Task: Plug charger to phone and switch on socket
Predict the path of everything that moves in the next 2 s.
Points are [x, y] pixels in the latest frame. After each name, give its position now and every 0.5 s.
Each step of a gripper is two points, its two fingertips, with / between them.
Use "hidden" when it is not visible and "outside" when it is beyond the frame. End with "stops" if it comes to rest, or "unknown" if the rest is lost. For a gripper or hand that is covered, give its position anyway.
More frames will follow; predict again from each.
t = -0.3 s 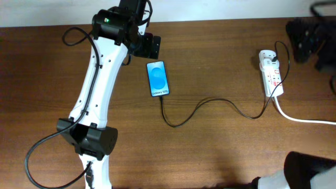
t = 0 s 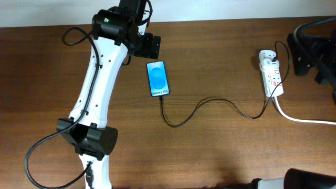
robot's left gripper: [127, 48]/[154, 51] [126, 48]/[154, 51] [126, 48]/[154, 51] [117, 43]/[146, 47] [89, 113]/[118, 117]
robot's right gripper: [287, 37]/[329, 33] [241, 107]/[273, 101] [234, 115]/[261, 111] stops

